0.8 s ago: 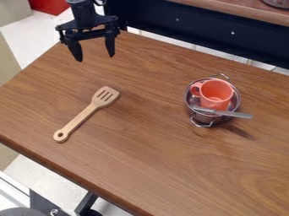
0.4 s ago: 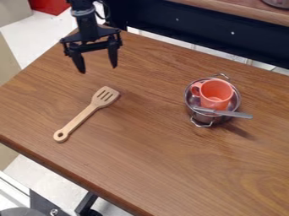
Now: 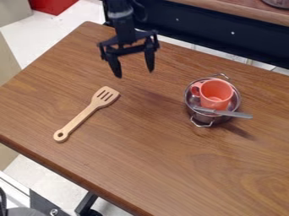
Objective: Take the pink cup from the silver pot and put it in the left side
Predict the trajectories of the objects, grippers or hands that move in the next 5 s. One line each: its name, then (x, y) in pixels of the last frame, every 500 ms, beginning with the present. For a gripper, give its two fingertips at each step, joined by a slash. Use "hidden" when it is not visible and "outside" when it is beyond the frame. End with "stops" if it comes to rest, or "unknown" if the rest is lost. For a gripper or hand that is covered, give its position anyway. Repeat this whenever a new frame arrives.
pink cup: (214, 95) (214, 95) (214, 95) (214, 95) (214, 95) (214, 95) (215, 95) (217, 95) (220, 95) (209, 87) (190, 72)
black robot gripper: (120, 78)/(151, 72) (150, 78)/(183, 72) (170, 80)/(204, 74) (178, 83)/(211, 77) (185, 88)/(217, 80) (191, 93)/(222, 84) (195, 99)/(223, 91) (200, 101)/(219, 94) (204, 103)/(216, 97) (195, 95)/(203, 90) (175, 81)/(183, 75)

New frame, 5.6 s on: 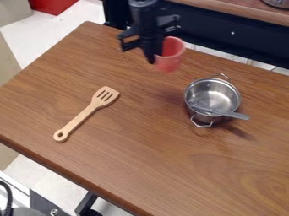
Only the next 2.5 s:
pink cup: (168, 55) (135, 62) (118, 71) (121, 69) stops
black robot gripper: (152, 64)/(159, 58) (121, 71)/(128, 66) (105, 80)/(112, 75) (107, 76)/(116, 71) (102, 78)/(122, 69) (98, 68)/(123, 56)

